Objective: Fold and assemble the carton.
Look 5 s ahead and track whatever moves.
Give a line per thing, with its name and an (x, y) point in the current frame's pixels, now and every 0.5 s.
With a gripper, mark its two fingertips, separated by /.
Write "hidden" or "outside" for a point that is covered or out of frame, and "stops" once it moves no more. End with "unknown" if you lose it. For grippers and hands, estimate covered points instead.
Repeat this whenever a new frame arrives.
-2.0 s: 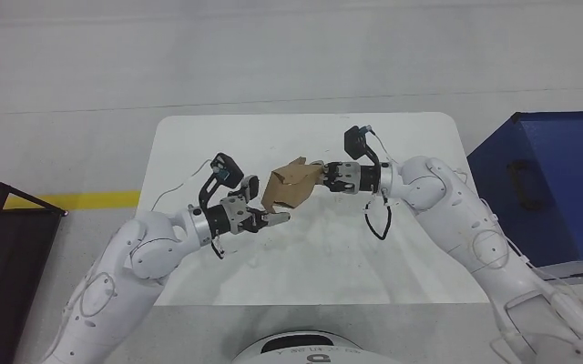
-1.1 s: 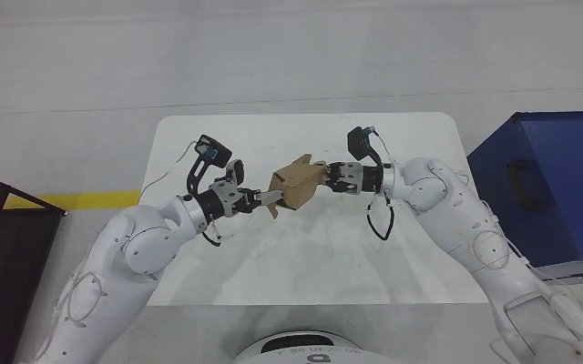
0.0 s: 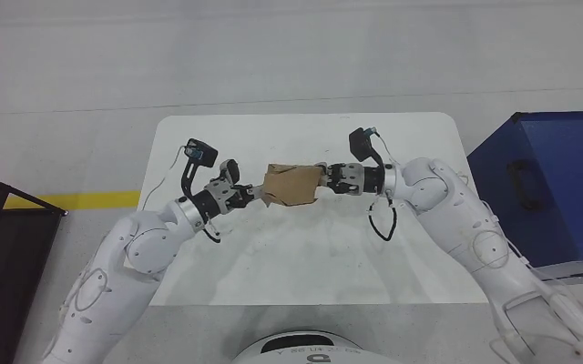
brown cardboard carton: (292, 185) (284, 192) (276, 199) (273, 208) (289, 225) (296, 226) (298, 214) (297, 211) (295, 209) (294, 207) (286, 206)
robot's left gripper: (239, 165)/(275, 188) (225, 155)/(261, 169) (236, 169)/(263, 184) (229, 169)/(254, 182) (231, 178)/(239, 191) (235, 180)/(242, 202) (249, 186)/(265, 228) (258, 179)/(285, 229) (266, 182)/(302, 237) (272, 178)/(304, 218) (275, 190)/(276, 190)
robot's right gripper: (307, 177)/(307, 177) (307, 181)/(307, 180) (306, 185)/(306, 184) (297, 216)/(297, 216) (303, 213)/(303, 212) (305, 203)/(305, 203) (306, 197)/(306, 197) stops

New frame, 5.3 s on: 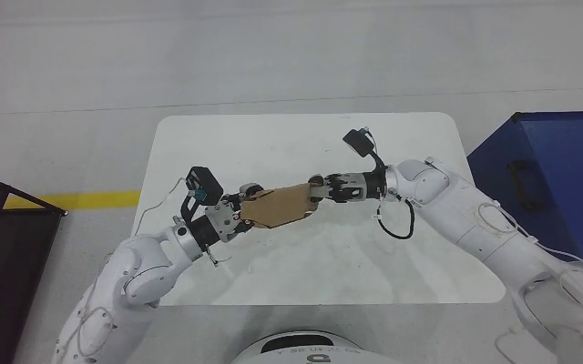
brown cardboard carton: (280, 206) (275, 207) (278, 223) (286, 232) (290, 228) (289, 220) (289, 213) (286, 212) (288, 210) (297, 200) (301, 193)
robot's left gripper: (267, 193)/(268, 194) (236, 181)/(251, 201) (224, 171)/(239, 208) (210, 170)/(205, 197) (239, 187)/(248, 209) (254, 197)/(260, 228) (267, 194)/(267, 240) (264, 181)/(271, 233) (259, 169)/(272, 216) (248, 175)/(252, 228) (256, 195)/(268, 244)
robot's right gripper: (305, 191)/(304, 191) (302, 195)/(302, 194) (299, 203)/(299, 203) (299, 207)/(299, 207) (299, 207)/(299, 207) (306, 193)/(305, 193) (300, 189)/(300, 188) (296, 190)/(296, 190) (295, 196)/(295, 196) (297, 196)/(297, 196) (313, 167)/(313, 167)

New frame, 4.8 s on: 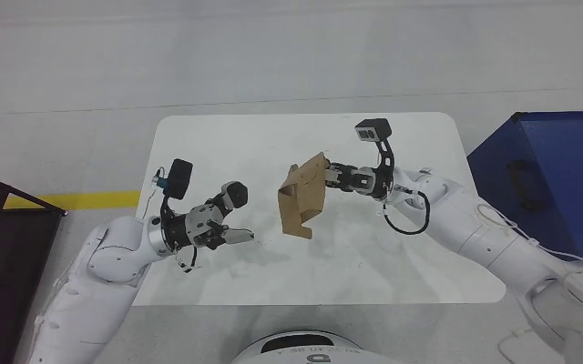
brown cardboard carton: (302, 194) (300, 193) (283, 177) (281, 179) (283, 178) (286, 177) (279, 189) (277, 198) (283, 202) (287, 203) (289, 191)
robot's left gripper: (248, 188)/(251, 239) (276, 197)/(289, 249) (265, 160)/(281, 202) (260, 163)/(274, 203) (261, 165)/(279, 202) (256, 166)/(272, 204) (239, 164)/(244, 198) (237, 164)/(241, 195) (244, 168)/(247, 191) (265, 169)/(265, 178) (272, 178)/(272, 178)
robot's right gripper: (310, 172)/(310, 172) (308, 171)/(308, 171) (296, 189)/(296, 189) (295, 196)/(294, 196) (298, 208)/(298, 208) (301, 204)/(301, 203) (302, 209)/(302, 208) (301, 203)/(301, 203) (311, 214)/(311, 214) (313, 221)/(313, 221) (319, 200)/(319, 198)

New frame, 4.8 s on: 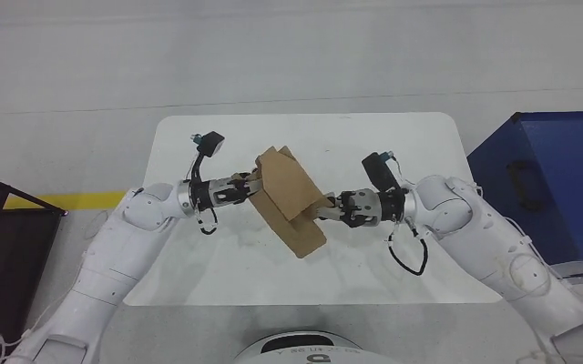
brown cardboard carton: (289, 199) (291, 179) (292, 175) (293, 170) (296, 167) (306, 177) (307, 179) (311, 188) (314, 197) (318, 206) (311, 199)
robot's left gripper: (273, 181)/(273, 181) (272, 164)/(272, 164) (276, 153)/(276, 153) (275, 154)/(275, 154) (278, 156)/(278, 156) (288, 167)/(288, 167) (289, 171)/(279, 185) (288, 183)/(280, 204) (248, 164)/(231, 186) (247, 171)/(231, 195) (256, 177)/(237, 198)
robot's right gripper: (314, 212)/(314, 211) (337, 198)/(327, 173) (336, 210)/(326, 190) (329, 187)/(320, 177) (323, 182)/(313, 174) (312, 183)/(307, 178) (309, 183)/(309, 183) (309, 183)/(309, 183) (307, 189)/(307, 189) (336, 193)/(335, 193) (328, 185)/(327, 186)

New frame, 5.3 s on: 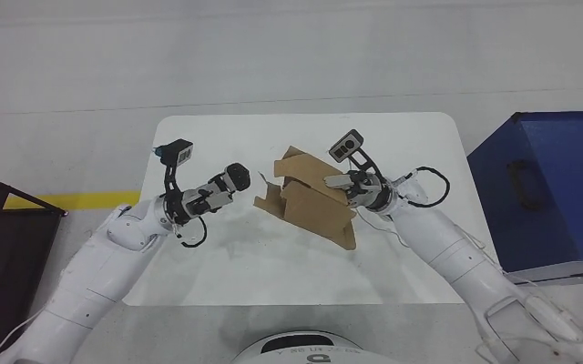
brown cardboard carton: (310, 198) (305, 203) (303, 205) (303, 204) (306, 200) (302, 200) (297, 204) (293, 213) (292, 218) (295, 216) (297, 213)
robot's left gripper: (249, 171)/(228, 199) (259, 167)/(258, 200) (261, 163)/(272, 194) (262, 163)/(276, 195) (249, 167)/(250, 199) (257, 169)/(259, 209) (242, 152)/(259, 185) (247, 149)/(273, 184) (249, 155)/(276, 190) (233, 164)/(252, 208) (248, 165)/(280, 205)
robot's right gripper: (324, 181)/(323, 182) (320, 189)/(319, 190) (312, 190)/(312, 191) (312, 190)/(311, 190) (315, 182)/(314, 182) (306, 181)/(306, 181) (300, 187)/(299, 187) (284, 203)/(283, 204) (287, 204)/(287, 205) (301, 196)/(300, 197) (294, 198)/(294, 199)

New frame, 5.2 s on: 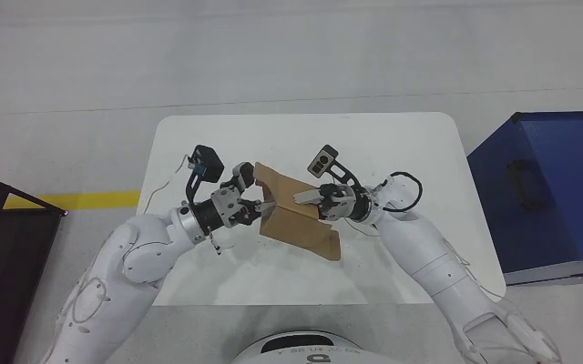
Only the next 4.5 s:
robot's left gripper: (254, 168)/(285, 208) (228, 160)/(256, 192) (233, 149)/(270, 175) (243, 153)/(280, 186) (233, 155)/(265, 191) (244, 159)/(275, 197) (245, 160)/(273, 195) (246, 185)/(245, 192) (260, 206)/(240, 205) (244, 185)/(188, 183)
robot's right gripper: (292, 198)/(292, 199) (296, 203)/(296, 204) (294, 207)/(294, 208) (296, 198)/(295, 198) (294, 199)/(293, 200) (286, 203)/(286, 203) (287, 199)/(286, 199) (305, 199)/(305, 200) (301, 203)/(300, 204) (297, 214)/(297, 214)

